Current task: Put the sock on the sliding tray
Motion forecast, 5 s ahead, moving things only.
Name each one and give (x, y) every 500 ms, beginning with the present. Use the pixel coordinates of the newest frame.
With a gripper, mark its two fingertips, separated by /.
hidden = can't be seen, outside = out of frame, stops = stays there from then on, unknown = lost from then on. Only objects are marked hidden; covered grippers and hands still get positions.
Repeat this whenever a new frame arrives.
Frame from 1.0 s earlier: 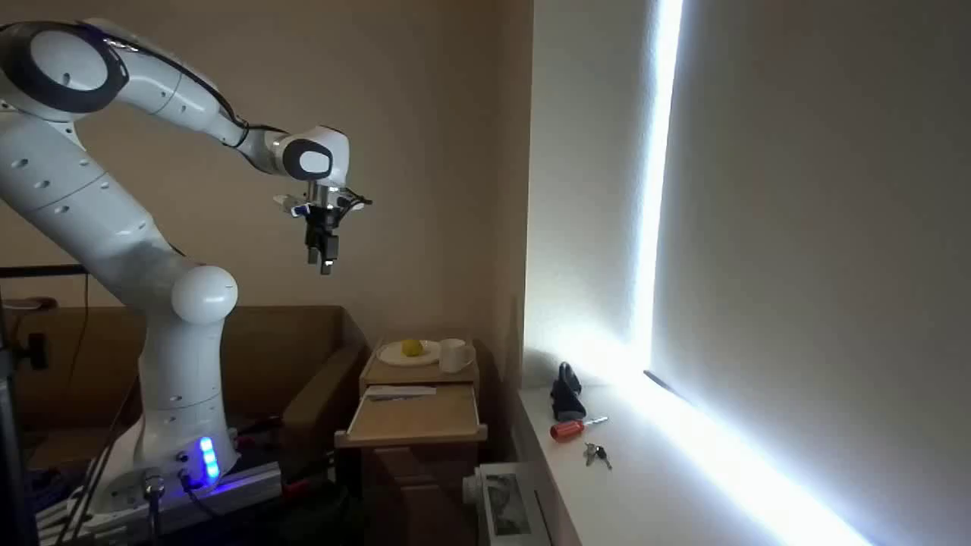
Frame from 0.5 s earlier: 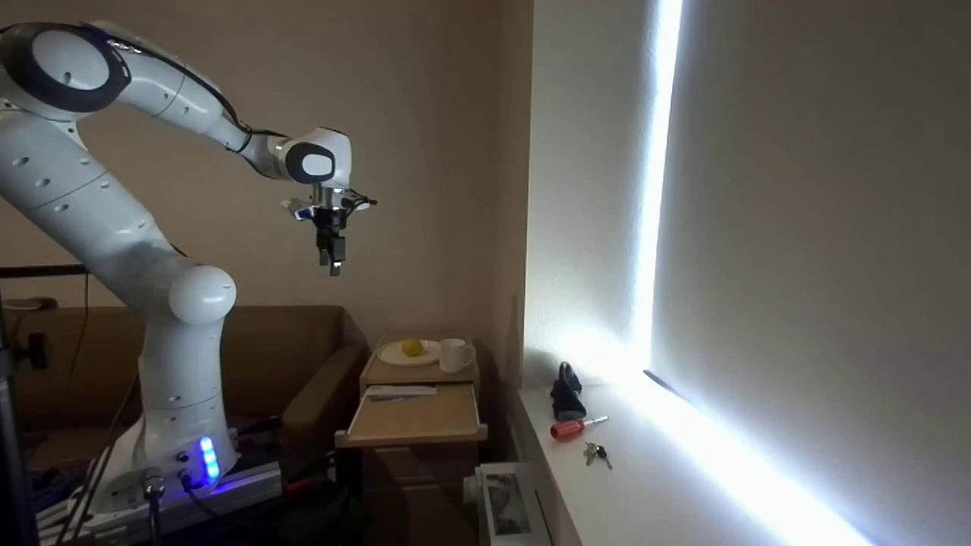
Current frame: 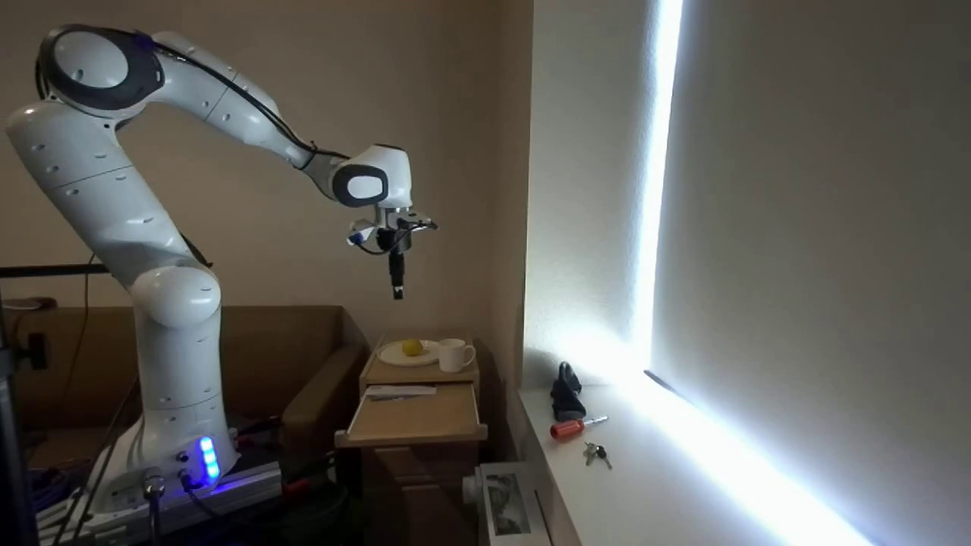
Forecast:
gripper: (400, 297)/(398, 285) (411, 304)/(412, 292) (470, 321)/(481, 309) (496, 326)/(510, 315) (510, 364)/(533, 352) (535, 363)/(565, 354) (537, 368)/(568, 361) (546, 379)/(578, 374) (540, 395)/(569, 398) (557, 398)/(568, 399) (562, 365)/(564, 365)

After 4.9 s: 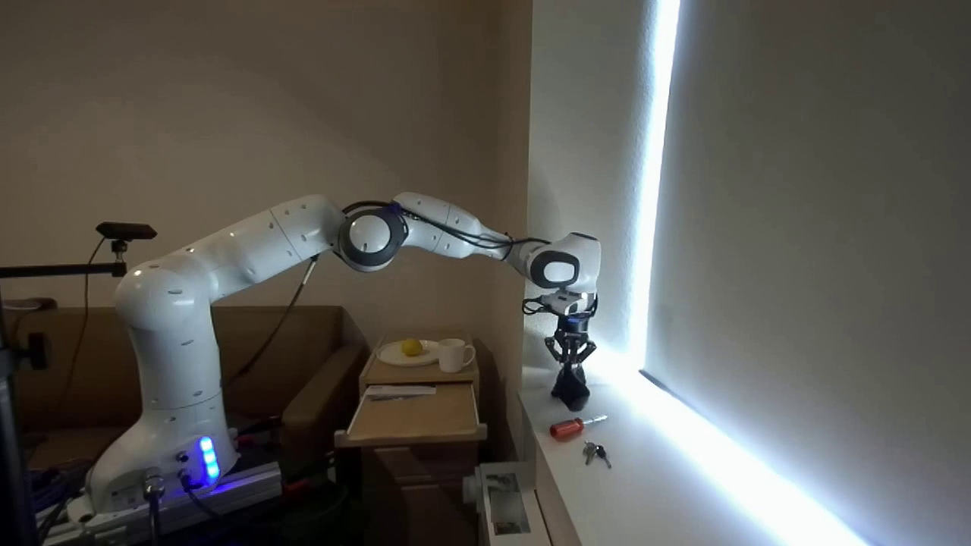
dark sock: (570, 388) (548, 371) (526, 353) (508, 343) (475, 350) (423, 358) (417, 366) (410, 374) (405, 387) (411, 405) (411, 406)
gripper: (566, 376)/(568, 376) (543, 340)/(545, 341) (520, 326)/(522, 326) (507, 321)/(508, 321) (473, 335)/(474, 335) (425, 336)/(425, 337) (424, 352)/(424, 352) (418, 355)/(418, 356) (403, 373)/(403, 373) (419, 403)/(419, 403) (418, 393)/(420, 394)

